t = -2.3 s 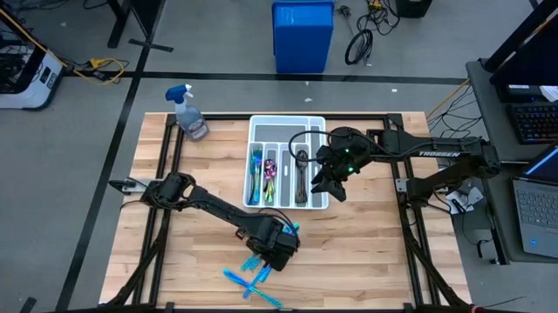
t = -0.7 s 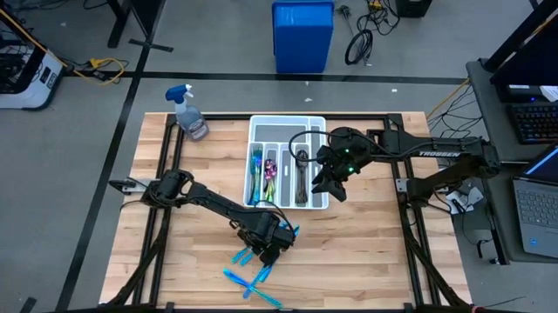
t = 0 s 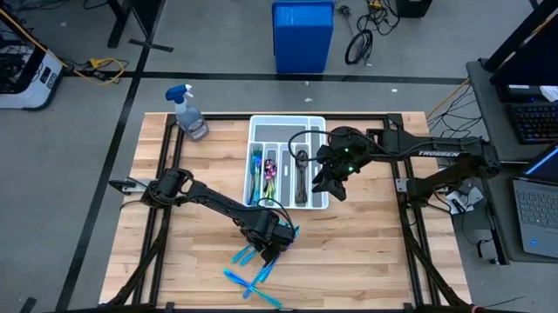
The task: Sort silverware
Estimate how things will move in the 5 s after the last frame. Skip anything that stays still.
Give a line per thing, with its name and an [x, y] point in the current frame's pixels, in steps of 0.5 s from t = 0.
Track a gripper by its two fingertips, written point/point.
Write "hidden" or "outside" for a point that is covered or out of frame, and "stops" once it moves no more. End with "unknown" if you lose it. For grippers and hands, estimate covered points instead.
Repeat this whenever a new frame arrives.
robot's left gripper: [252, 238]/[257, 243] [254, 238]/[259, 244] [255, 239]/[258, 243] [256, 239]/[257, 241] [255, 242]/[255, 242] [254, 241]/[254, 241] [251, 244]/[251, 244] [236, 235]/[236, 235] [234, 236]/[234, 236] [231, 215]/[231, 215] [235, 216]/[236, 217]
robot's right gripper: [313, 190]/[313, 183] [313, 190]/[313, 183] [313, 190]/[313, 183] [313, 190]/[313, 183] [313, 190]/[313, 183] [313, 190]/[313, 183] [313, 190]/[313, 183] [313, 190]/[313, 183] [313, 190]/[311, 182] [309, 175]/[307, 166] [298, 174]/[298, 165]

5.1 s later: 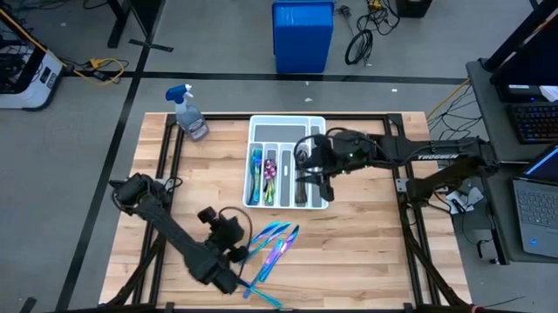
robot's left gripper: [236, 218]/[236, 219] [226, 220]/[232, 228] [227, 220]/[236, 230] [235, 232]/[241, 243] [240, 239]/[247, 249] [240, 237]/[245, 248] [239, 239]/[245, 249] [236, 244]/[242, 254] [234, 241]/[241, 251] [233, 248]/[237, 256] [230, 252]/[234, 258]
robot's right gripper: [296, 179]/[296, 170] [292, 212]/[292, 203] [280, 218]/[280, 209] [283, 230]/[282, 221] [284, 237]/[282, 228] [285, 241]/[283, 233] stops

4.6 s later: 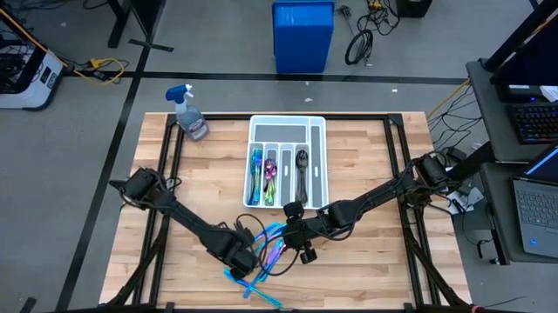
robot's left gripper: [232, 249]/[236, 257] [230, 251]/[234, 258] [231, 251]/[234, 257] [232, 252]/[233, 253] [231, 252]/[232, 254] [231, 253]/[232, 255] [230, 255]/[230, 256] [229, 254]/[230, 256] [232, 250]/[233, 251] [231, 245]/[236, 255] [223, 240]/[229, 251]

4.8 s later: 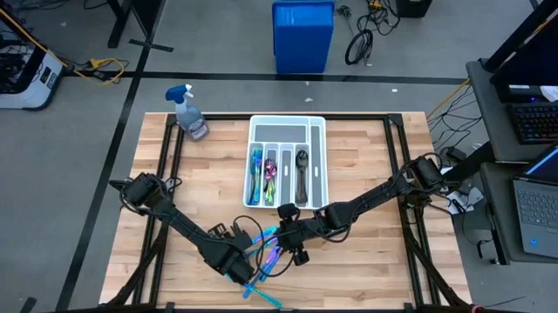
robot's left gripper: [230, 245]/[236, 256] [228, 242]/[234, 253] [231, 247]/[236, 258] [231, 242]/[236, 253] [238, 247]/[239, 249] [242, 248]/[242, 248] [245, 250]/[245, 250] [248, 255]/[248, 256] [245, 249]/[253, 261] [249, 249]/[258, 264] [246, 245]/[255, 260]
robot's right gripper: [276, 243]/[274, 235] [276, 243]/[274, 235] [277, 246]/[275, 238] [277, 246]/[275, 238] [277, 246]/[275, 238] [277, 246]/[275, 238] [277, 246]/[275, 238] [277, 246]/[275, 238] [277, 246]/[275, 238] [287, 244]/[284, 236] [303, 248]/[300, 240]

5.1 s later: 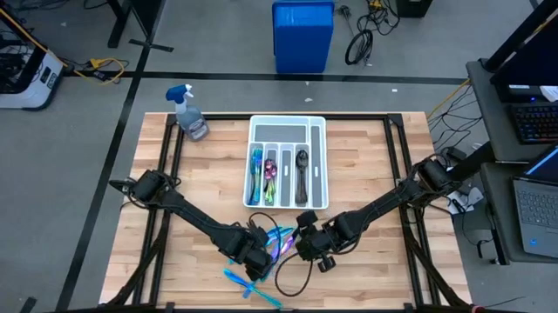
blue metallic knife: [256, 243] [256, 243] [256, 243] [256, 243] [257, 244] [259, 246] [260, 246] [262, 240] [275, 207] [289, 173] [289, 171]
robot's left gripper: [247, 245]/[255, 260] [245, 244]/[254, 259] [245, 246]/[252, 259] [246, 246]/[252, 255] [246, 251]/[249, 255] [247, 252]/[248, 253] [250, 252]/[251, 253] [252, 247]/[253, 248] [272, 215]/[273, 216] [292, 175]/[293, 176] [289, 174]/[290, 174]
robot's right gripper: [306, 250]/[302, 242] [306, 255]/[303, 246] [302, 254]/[299, 246] [301, 255]/[298, 246] [301, 253]/[297, 245] [297, 254]/[294, 245] [298, 255]/[294, 246] [303, 266]/[300, 257] [314, 273]/[311, 263] [321, 283]/[317, 273] [320, 283]/[317, 273]

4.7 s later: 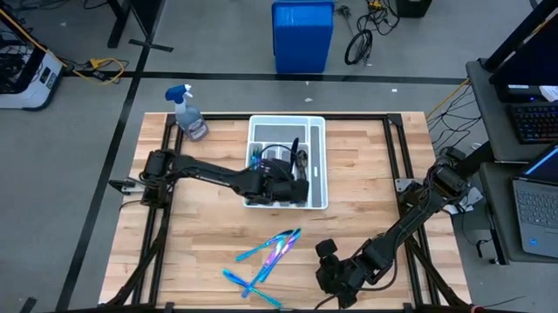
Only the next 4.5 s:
robot's left gripper: [291, 175]/[292, 175] [289, 176]/[290, 176] [285, 179]/[291, 180] [285, 177]/[294, 181] [265, 212]/[271, 221] [255, 252]/[260, 263] [249, 253]/[256, 271] [251, 246]/[260, 264] [256, 251]/[266, 267] [255, 243]/[267, 259]
robot's right gripper: [321, 283]/[317, 274] [320, 282]/[316, 273] [317, 280]/[314, 270] [320, 276]/[316, 267] [323, 276]/[320, 267] [320, 276]/[317, 266] [319, 276]/[316, 267] [319, 275]/[315, 266] [316, 272]/[313, 263] [311, 265]/[309, 255]

